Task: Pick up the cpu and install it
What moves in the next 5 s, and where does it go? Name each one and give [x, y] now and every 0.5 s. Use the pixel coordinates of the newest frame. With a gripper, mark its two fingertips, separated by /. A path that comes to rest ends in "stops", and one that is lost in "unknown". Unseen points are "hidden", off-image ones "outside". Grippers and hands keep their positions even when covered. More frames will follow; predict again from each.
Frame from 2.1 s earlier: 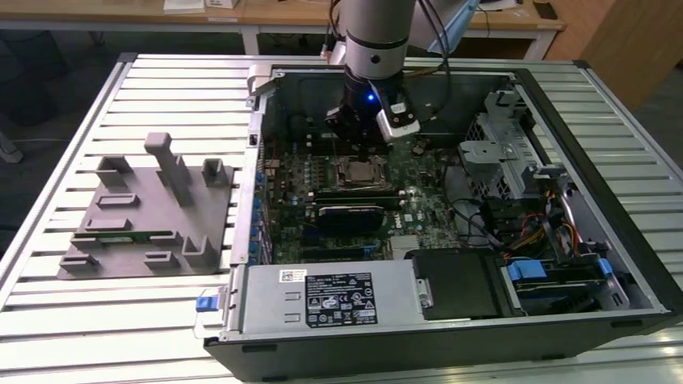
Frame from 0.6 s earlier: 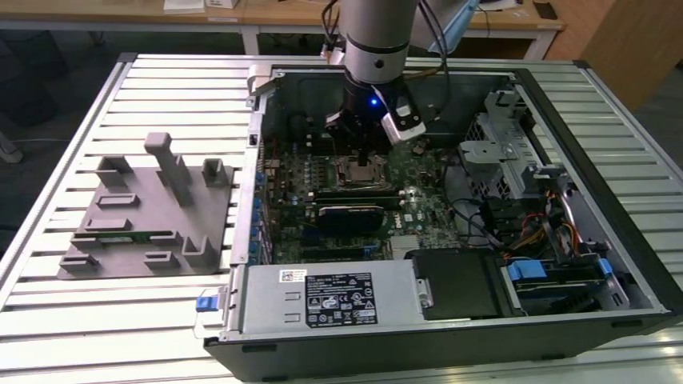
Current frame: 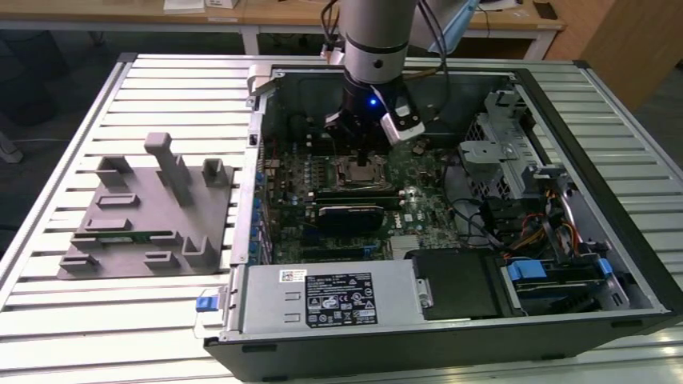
gripper: [362, 163]/[362, 163] [360, 163]/[359, 163] [356, 164]/[356, 164] [353, 165]/[353, 165] [350, 166]/[350, 166] [347, 168]/[347, 168] stops

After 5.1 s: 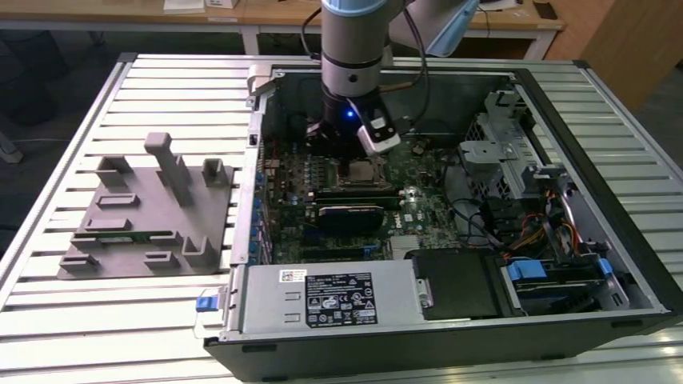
gripper: [345, 171]/[344, 171] [346, 171]/[345, 171] [346, 171]/[345, 171] [346, 169]/[346, 169] [346, 167]/[346, 167] [346, 163]/[346, 163] [347, 159]/[346, 159] [347, 154]/[347, 154] [347, 153]/[347, 153] [351, 153]/[350, 153] [358, 153]/[358, 153]

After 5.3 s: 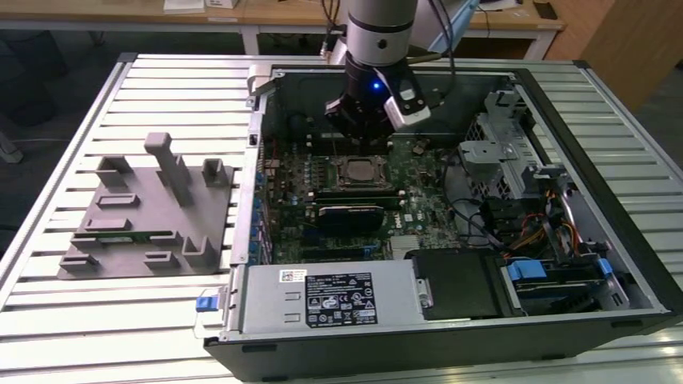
gripper: [363, 153]/[363, 153] [365, 152]/[365, 152] [365, 151]/[365, 151] [365, 151]/[365, 151] [365, 151]/[365, 151] [362, 151]/[362, 151] [356, 151]/[355, 151] [347, 151]/[347, 151] [336, 151]/[336, 151] [326, 151]/[326, 151] [322, 148]/[321, 148]

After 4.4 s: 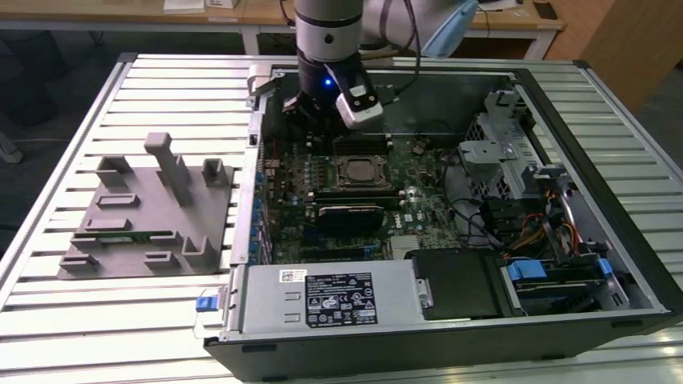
metal CPU socket lever: [334, 146] [334, 146] [334, 146] [334, 146] [335, 145] [336, 145] [337, 144] [341, 145] [345, 146] [349, 147] [353, 149]
gripper: [328, 151]/[327, 151] [322, 149]/[322, 149] [320, 142]/[320, 142] [320, 134]/[320, 134] [320, 131]/[320, 131] [323, 131]/[323, 131] [330, 131]/[329, 131] [339, 131]/[339, 131] stops

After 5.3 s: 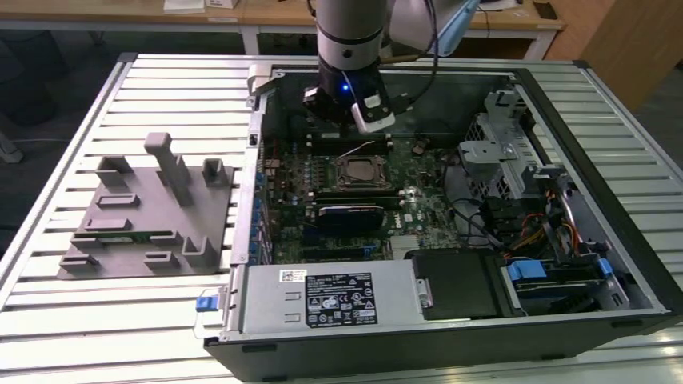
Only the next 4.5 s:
gripper: [345, 133]/[345, 133] [348, 134]/[347, 134] [351, 135]/[351, 135] [353, 137]/[352, 137] [354, 138]/[354, 138] [357, 139]/[356, 139] [358, 140]/[358, 140] stops

